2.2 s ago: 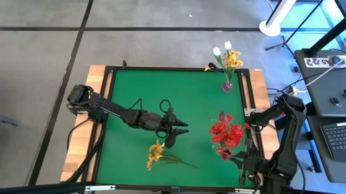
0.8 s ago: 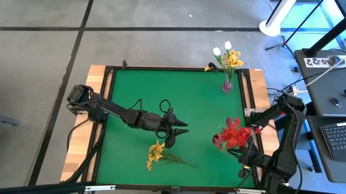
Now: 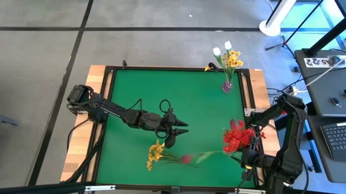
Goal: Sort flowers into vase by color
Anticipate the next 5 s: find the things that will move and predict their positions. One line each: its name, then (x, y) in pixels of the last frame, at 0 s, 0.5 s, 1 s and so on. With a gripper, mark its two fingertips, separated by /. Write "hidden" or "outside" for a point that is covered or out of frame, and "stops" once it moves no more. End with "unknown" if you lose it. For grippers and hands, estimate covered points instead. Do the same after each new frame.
dark pink tulip: (199, 157) (191, 161) stops
robot's left gripper: (188, 126)/(188, 131) (188, 127)/(188, 132) (185, 132)/(185, 137) (184, 131)/(185, 136) (184, 131)/(184, 136) (182, 132)/(182, 137) (182, 133)/(182, 138) (188, 134)/(188, 139) (210, 130)/(209, 140) (220, 133)/(219, 144) (221, 129)/(221, 140)
robot's right gripper: (231, 156)/(232, 150) (232, 157)/(234, 149) (237, 164)/(237, 155) (251, 171)/(253, 163) (257, 168)/(262, 162) (242, 171)/(248, 163) (233, 160)/(242, 152) stops

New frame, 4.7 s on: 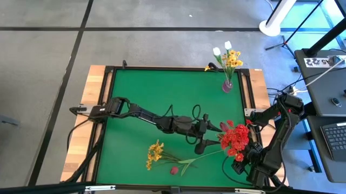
clear vase with red flowers: (234, 141) (234, 140) (234, 139) (234, 138) (234, 137) (233, 137) (234, 136) (235, 135) (235, 134) (236, 134) (230, 134)
robot's left gripper: (221, 132)/(220, 143) (221, 130)/(221, 139) (221, 136)/(221, 137) (221, 137)/(221, 137) (221, 137)/(221, 137) (220, 138)/(220, 138) (220, 138)/(220, 138) (220, 138)/(220, 138) (220, 138)/(220, 139) (215, 132)/(215, 137) (206, 120)/(207, 128)
robot's right gripper: (234, 160)/(243, 152) (234, 160)/(243, 152) (233, 159)/(242, 151) (230, 156)/(239, 148) (230, 149)/(239, 142) (231, 146)/(239, 140) (231, 145)/(237, 141) (227, 141)/(235, 135) (229, 139)/(234, 135) (229, 138)/(234, 134) (223, 133)/(227, 129)

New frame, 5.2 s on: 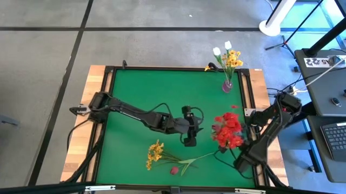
clear vase with red flowers: (227, 133) (205, 129) (192, 116) (205, 104) (206, 105) (206, 106) stops
robot's left gripper: (203, 120)/(204, 128) (180, 111)/(182, 120) (173, 118)/(174, 126) (173, 115)/(174, 123) (173, 109)/(175, 116) (173, 110)/(175, 117) (173, 110)/(175, 118) (173, 110)/(175, 118) (173, 111)/(174, 118) (173, 110)/(175, 118) (173, 115)/(174, 122)
robot's right gripper: (219, 131)/(223, 127) (202, 125)/(206, 120) (188, 121)/(191, 115) (201, 118)/(203, 113) (204, 119)/(207, 113) (201, 121)/(204, 113) (204, 122)/(208, 114) (211, 120)/(215, 111) (218, 132)/(219, 121) (216, 163)/(214, 150) (205, 165)/(204, 154)

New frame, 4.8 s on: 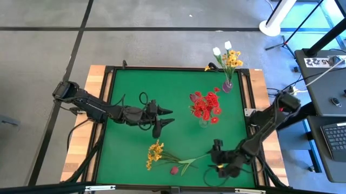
dark pink tulip: (191, 161) (191, 161) (191, 162) (190, 160) (190, 156) (196, 143) (199, 141) (196, 163) (218, 140) (218, 126) (217, 112)
robot's right gripper: (208, 165)/(207, 154) (203, 161)/(203, 154) (204, 158)/(203, 155) (205, 158)/(205, 155) (205, 154)/(205, 153) (209, 144)/(209, 144) (212, 144)/(212, 144) (199, 155)/(199, 155) (219, 133)/(219, 133) (222, 113)/(222, 113) (214, 107)/(214, 107)

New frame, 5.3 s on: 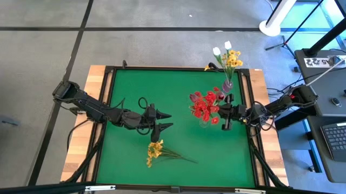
dark pink tulip: (217, 103) (216, 104) (216, 105) (212, 105) (206, 106) (203, 107) stops
robot's left gripper: (172, 117)/(173, 124) (171, 117)/(173, 124) (171, 117)/(173, 124) (171, 117)/(173, 124) (171, 117)/(173, 124) (171, 117)/(173, 124) (173, 112)/(174, 119) (186, 102)/(188, 111) (193, 97)/(195, 109) (198, 99)/(199, 110) (198, 100)/(199, 107)
robot's right gripper: (213, 107)/(213, 107) (212, 107)/(212, 107) (212, 107)/(212, 107) (209, 109)/(209, 109) (208, 109)/(208, 109) (206, 110)/(206, 110) stops

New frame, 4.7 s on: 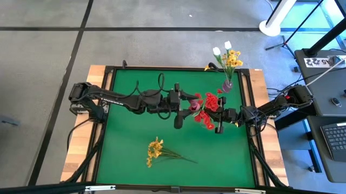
dark pink tulip: (200, 108) (201, 107) (200, 107) (201, 107) (202, 108) (201, 109) (201, 111) (198, 118) (193, 124) (190, 128) (190, 129)
robot's left gripper: (198, 99)/(199, 109) (198, 102)/(199, 104) (199, 103)/(199, 103) (200, 104)/(200, 104) (200, 105)/(200, 105) (200, 104)/(200, 104) (201, 108)/(201, 108) (199, 114)/(199, 114) (192, 122)/(192, 122) (189, 127)/(189, 127) (189, 128)/(189, 128)
robot's right gripper: (204, 112)/(204, 112) (204, 112)/(204, 111) (204, 112)/(204, 108) (203, 113)/(204, 108) (206, 113)/(207, 109) (212, 115)/(213, 110) (213, 119)/(214, 114) (218, 123)/(218, 117) (224, 132)/(222, 126) (206, 137)/(204, 131) (200, 141)/(198, 135)

